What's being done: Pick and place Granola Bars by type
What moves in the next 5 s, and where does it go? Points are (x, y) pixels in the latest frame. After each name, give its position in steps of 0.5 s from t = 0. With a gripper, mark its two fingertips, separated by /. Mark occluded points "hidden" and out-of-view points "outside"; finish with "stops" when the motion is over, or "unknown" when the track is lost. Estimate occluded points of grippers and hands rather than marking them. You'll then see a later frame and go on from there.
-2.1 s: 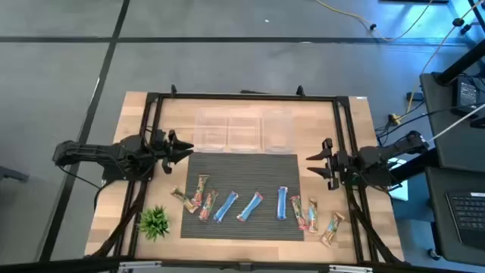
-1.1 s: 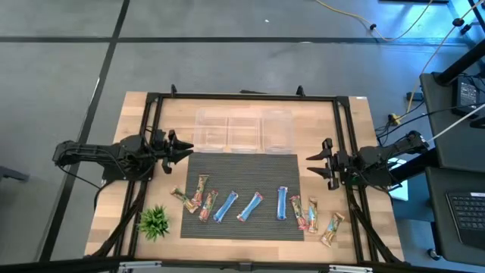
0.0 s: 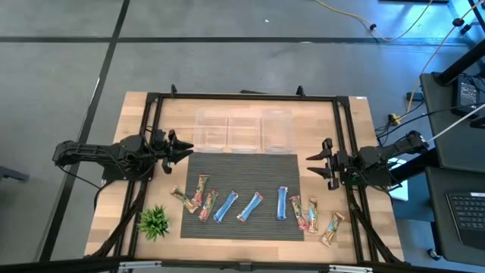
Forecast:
robot's left gripper: (194, 146)/(194, 151) (194, 146)/(194, 151) (194, 146)/(194, 151) (194, 146)/(194, 151) (194, 146)/(194, 151) (195, 139)/(195, 145) (198, 152)/(201, 157) (198, 170)/(203, 173) (196, 176)/(204, 178) (206, 177)/(215, 182) (203, 179)/(212, 183)
robot's right gripper: (307, 168)/(306, 159) (306, 165)/(307, 156) (308, 159)/(310, 150) (310, 150)/(312, 142) (311, 150)/(311, 143) (310, 150)/(311, 143) (311, 146)/(312, 139) (311, 148)/(312, 140) (310, 148)/(311, 141) stops

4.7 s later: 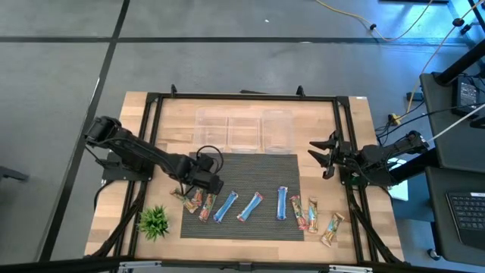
red granola bar: (200, 190) (199, 190) (199, 190) (199, 190) (199, 190) (198, 190) (201, 173) (207, 140) (209, 126) (211, 127) (214, 129)
robot's left gripper: (206, 177)/(215, 182) (202, 180)/(211, 184) (199, 180)/(208, 183) (193, 182)/(203, 185) (193, 183)/(202, 185) (196, 183)/(202, 185) (204, 172)/(208, 173) (208, 124)/(211, 125) (208, 118)/(211, 118) (209, 124)/(213, 125) (209, 121)/(216, 124)

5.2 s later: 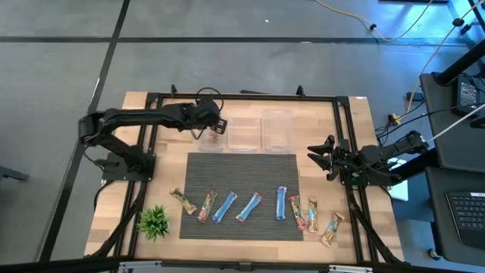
robot's left gripper: (211, 118)/(218, 121) (216, 142)/(222, 146) (197, 177)/(204, 178) (183, 190)/(191, 190) (183, 189)/(191, 190) (177, 192)/(189, 192) (174, 196)/(186, 194) (176, 201)/(187, 199) (179, 201)/(187, 200) (182, 198)/(186, 198) (194, 183)/(197, 183)

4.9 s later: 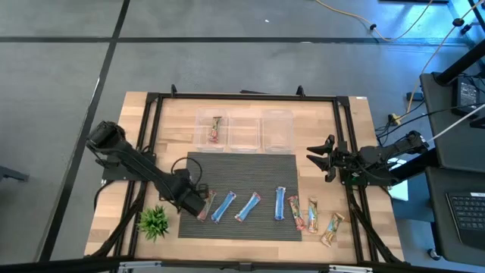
yellow granola bar: hidden (240, 128) (241, 125) (243, 129) (245, 132) stops
blue granola bar: (280, 203) (280, 203) (280, 203) (280, 203) (280, 203) (280, 203) (280, 203) (279, 203) (278, 202) (277, 202) (278, 193)
robot's left gripper: (188, 191)/(191, 191) (229, 145)/(232, 146) (243, 124)/(245, 124) (244, 132)/(246, 133) (243, 129)/(246, 131) (249, 121)/(252, 126) (250, 127)/(251, 132) (246, 133)/(248, 138) stops
robot's right gripper: (307, 156)/(307, 149) (307, 156)/(307, 149) (309, 157)/(307, 151) (313, 150)/(312, 144) (304, 148)/(305, 140) (294, 182)/(299, 179) (290, 208)/(296, 205) (279, 208)/(289, 204) (273, 204)/(283, 202) (275, 201)/(279, 201) (277, 191)/(280, 190)

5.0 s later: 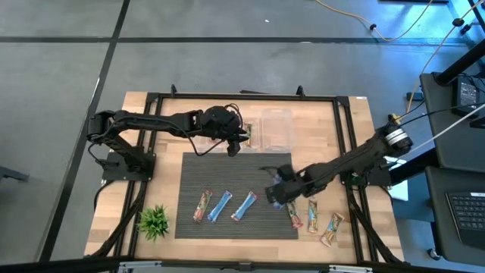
blue granola bar: (278, 193) (296, 141) (286, 136) (277, 131) (276, 133) (274, 134) stops
robot's left gripper: (247, 133)/(248, 138) (243, 138)/(245, 143) (242, 144)/(244, 149) (232, 156)/(236, 160) (211, 168)/(216, 172) (199, 180)/(205, 183) (202, 194)/(207, 196) (202, 197)/(207, 199) stops
robot's right gripper: (277, 191)/(280, 190) (294, 142)/(297, 141) (282, 127)/(285, 125) (278, 134)/(280, 132) (273, 136)/(276, 133) (273, 135)/(278, 130) (276, 127)/(280, 122) (280, 128)/(284, 124) stops

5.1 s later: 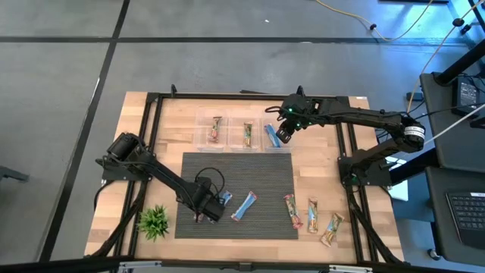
red granola bar: (202, 206) (202, 204) (208, 159) (212, 126) (213, 123) (213, 126) stops
robot's left gripper: (202, 200)/(207, 201) (204, 198)/(207, 199) (210, 151)/(212, 152) (209, 116)/(211, 117) (214, 119)/(217, 120) (215, 123)/(217, 124) (215, 124)/(218, 126) (215, 124)/(220, 126) stops
robot's right gripper: (280, 128)/(284, 123) (280, 128)/(284, 123) (277, 138)/(280, 133) (275, 147)/(279, 143) (285, 168)/(290, 164) (297, 196)/(304, 194) (316, 221)/(324, 221) (328, 231)/(337, 230) (326, 231)/(336, 229) (326, 234)/(340, 231) (326, 234)/(335, 233)

